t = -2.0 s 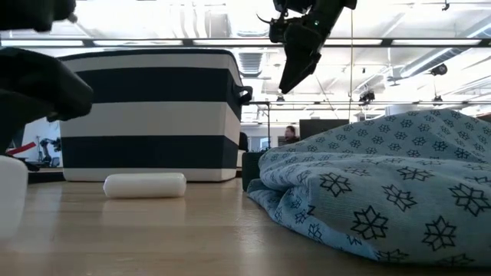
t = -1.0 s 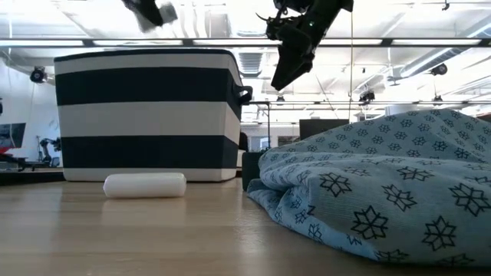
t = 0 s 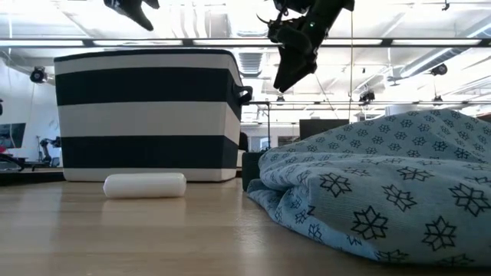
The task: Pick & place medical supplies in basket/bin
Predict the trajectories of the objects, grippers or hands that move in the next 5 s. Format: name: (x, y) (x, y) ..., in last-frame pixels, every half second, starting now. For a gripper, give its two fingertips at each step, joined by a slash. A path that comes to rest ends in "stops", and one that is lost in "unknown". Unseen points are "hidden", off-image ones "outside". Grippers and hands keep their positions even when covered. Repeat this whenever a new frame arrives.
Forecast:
long white gauze roll: (145, 186) (145, 186) (145, 186) (139, 184) (141, 159) (154, 99) hidden hidden hidden hidden hidden
robot's left gripper: (152, 25)/(158, 8) (119, 57)/(97, 24) (154, 144)/(139, 133) (161, 188)/(150, 190) (98, 129)/(95, 128) outside (159, 48)/(165, 53) (154, 30)/(165, 28) (145, 8)/outside (141, 19)/(152, 10) (133, 17)/(142, 8)
robot's right gripper: (276, 88)/(280, 91) (284, 92)/(287, 95) (290, 95)/(294, 98) (291, 95)/(294, 98) (289, 95)/(292, 97) (269, 86)/(274, 89) (273, 87)/(280, 91) (282, 98)/(283, 107) (262, 113)/(261, 121) (291, 134)/(279, 137) (266, 140)/(267, 144)

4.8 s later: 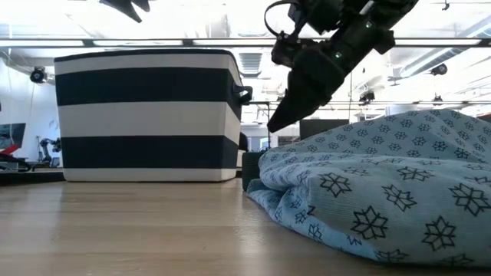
dark green bandage roll: (259, 172) (259, 172) (259, 172) (259, 172) (259, 172) (256, 146) hidden hidden hidden hidden hidden
robot's left gripper: (140, 19)/(149, 11) (124, 13)/(133, 3) (121, 18)/(129, 10) (120, 20)/(128, 12) (118, 18)/(126, 9) (118, 18)/(126, 9) (118, 19)/(126, 10) (118, 19)/(127, 10) (118, 25)/(126, 17) (116, 35)/(125, 28) (116, 34)/(125, 28)
robot's right gripper: (270, 127)/(270, 130) (276, 143)/(277, 146) (273, 151)/(276, 150) (269, 193)/(271, 185) (254, 190)/(261, 182) (254, 157)/(260, 157) (226, 18)/(235, 28) (195, 52)/(209, 64) (255, 54)/(265, 67) (352, 107)/(349, 115) (382, 147)/(373, 151)

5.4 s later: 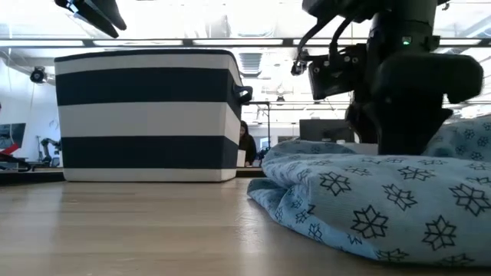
white bandage roll: hidden hidden (268, 43) (206, 48) hidden hidden hidden hidden hidden hidden hidden
robot's right gripper: (385, 189)/(370, 183) (332, 150)/(332, 147) (251, 26)/(260, 36) (185, 48)/(196, 61) (223, 47)/(235, 62) (352, 75)/(357, 87) (393, 124)/(436, 141) (383, 162)/(409, 168) (272, 60)/(284, 71) (203, 42)/(213, 57) (228, 53)/(244, 67)

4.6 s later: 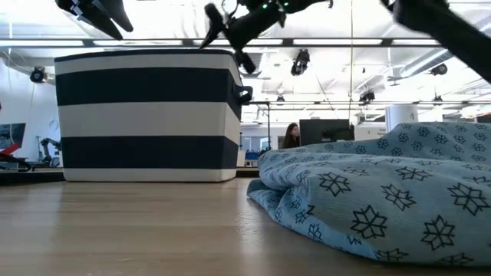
translucent bottle: hidden hidden hidden hidden hidden hidden hidden hidden (234, 45) (199, 40) hidden
robot's left gripper: (121, 37)/(131, 30) (122, 37)/(133, 29) (123, 37)/(134, 30) (124, 38)/(135, 30) (126, 40)/(137, 33) (127, 41)/(138, 34) (127, 41)/(138, 34) (128, 40)/(140, 33) stops
robot's right gripper: (197, 50)/(210, 67) (252, 56)/(266, 69) (356, 124)/(354, 128) (358, 174)/(353, 173) (347, 183)/(347, 187) (333, 179)/(339, 182) (336, 179)/(348, 186) (278, 128)/(284, 136) outside (192, 37)/(199, 55) (223, 41)/(234, 56)

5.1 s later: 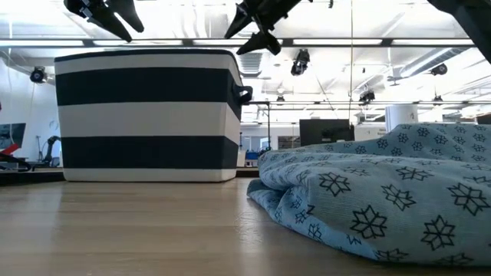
tan bandage roll: hidden hidden hidden hidden hidden hidden (271, 75) (230, 36) hidden hidden hidden
robot's left gripper: (131, 38)/(142, 30) (130, 38)/(142, 30) (127, 39)/(138, 32) (127, 38)/(140, 33) (131, 36)/(144, 29) (132, 38)/(143, 29) (145, 28)/(155, 14) (150, 8)/outside (151, 4)/outside stops
robot's right gripper: (225, 38)/(235, 53) (264, 73)/(275, 84) (288, 138)/(301, 146) (264, 149)/(283, 157) (274, 172)/(296, 177) (283, 168)/(295, 171) (262, 63)/(271, 71) (205, 24)/(210, 37) (193, 56)/(206, 73) (228, 64)/(245, 71) (262, 95)/(279, 96)

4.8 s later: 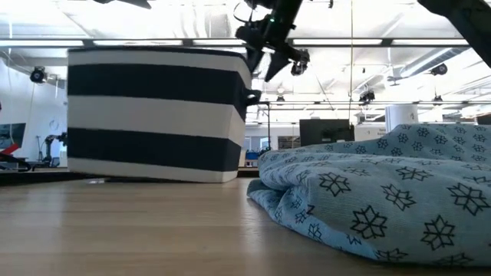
robot's right gripper: (248, 82)/(265, 86) (258, 72)/(274, 75) (301, 87)/(320, 88) (338, 131)/(350, 128) (347, 148)/(338, 144) (340, 169)/(320, 159) (338, 185)/(323, 178) (316, 157)/(316, 160) (257, 44)/(262, 55) (200, 48)/(208, 60) (204, 54)/(216, 69)

